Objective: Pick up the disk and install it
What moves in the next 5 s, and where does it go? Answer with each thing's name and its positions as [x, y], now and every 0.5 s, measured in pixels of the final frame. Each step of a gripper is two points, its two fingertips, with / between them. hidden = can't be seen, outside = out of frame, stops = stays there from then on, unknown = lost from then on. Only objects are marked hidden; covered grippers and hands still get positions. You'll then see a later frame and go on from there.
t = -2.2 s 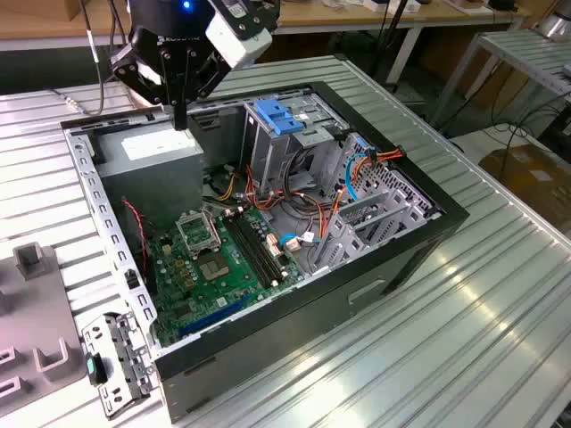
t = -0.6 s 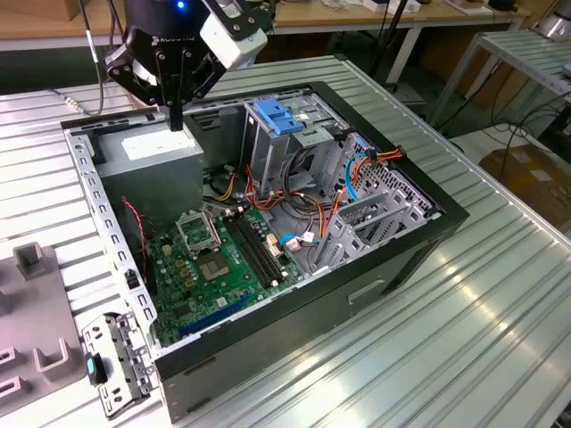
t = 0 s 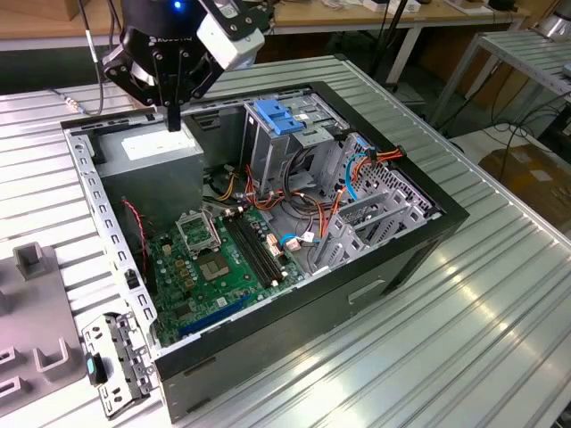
gripper: [175, 128]/[175, 128] [174, 128]/[173, 128] [172, 129]/[171, 129] [170, 129]/[169, 129] [168, 130]/[167, 130] [165, 130]/[165, 130] [163, 131]/[162, 131] [161, 131]/[160, 131] [159, 131]/[159, 132] stops

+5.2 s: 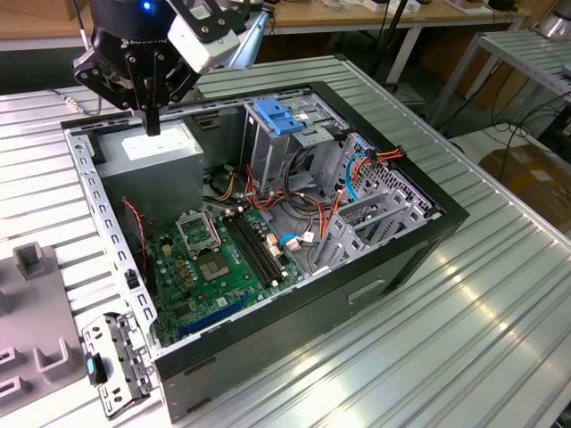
gripper: [155, 132]/[154, 132] [154, 133]/[153, 133] [152, 133]/[151, 133] [150, 133]/[149, 133] [148, 134]/[147, 134] [146, 134]/[146, 134] [144, 135]/[144, 135] [142, 135]/[142, 135] [141, 135]/[140, 135] stops

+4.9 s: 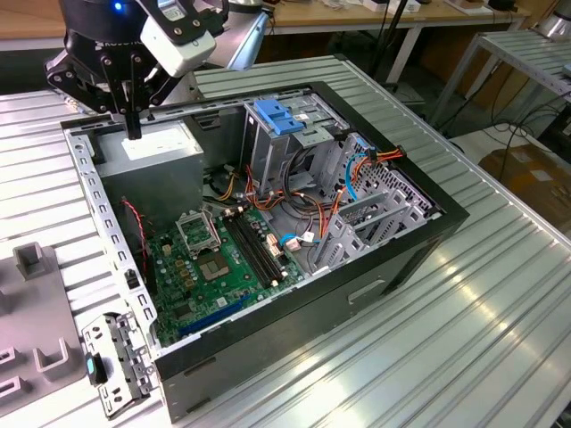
gripper: [136, 136]/[136, 136] [134, 137]/[134, 137] [133, 137]/[132, 137] [130, 137]/[130, 138] [129, 138]/[128, 138] [127, 138]/[126, 138] [124, 139]/[124, 139] [122, 139]/[121, 139] [120, 140]/[119, 140] stops

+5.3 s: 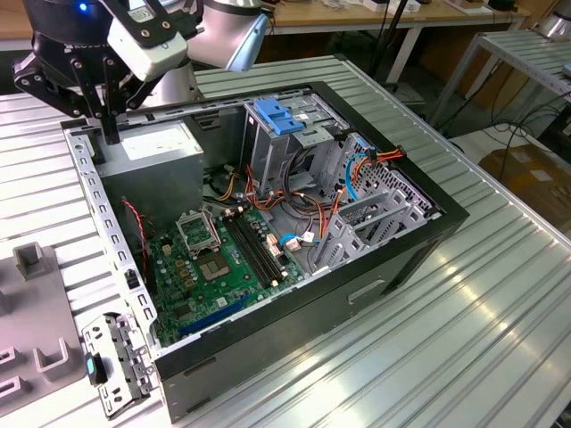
gripper: [115, 141]/[114, 141] [112, 141]/[111, 141] [109, 142]/[108, 142] [105, 143]/[104, 143] [100, 144]/[99, 144] [96, 145]/[95, 145] [89, 145]/[88, 145] [79, 146]/[79, 146] [70, 145]/[69, 145] [46, 146]/[46, 146] [23, 149]/[22, 149]

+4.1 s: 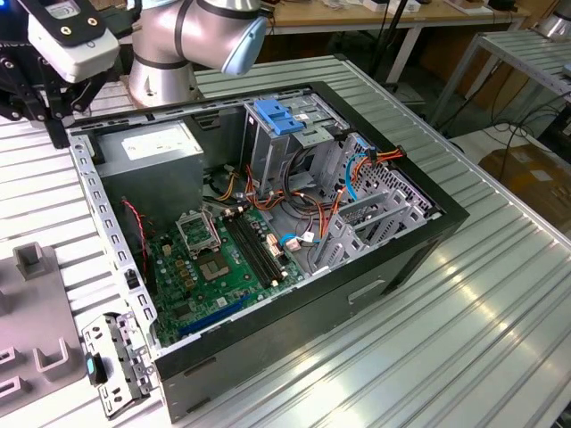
gripper: [65, 145]/[65, 145] [43, 147]/[42, 147] [17, 150]/[16, 150] [2, 151]/[1, 151] outside outside outside outside outside outside outside

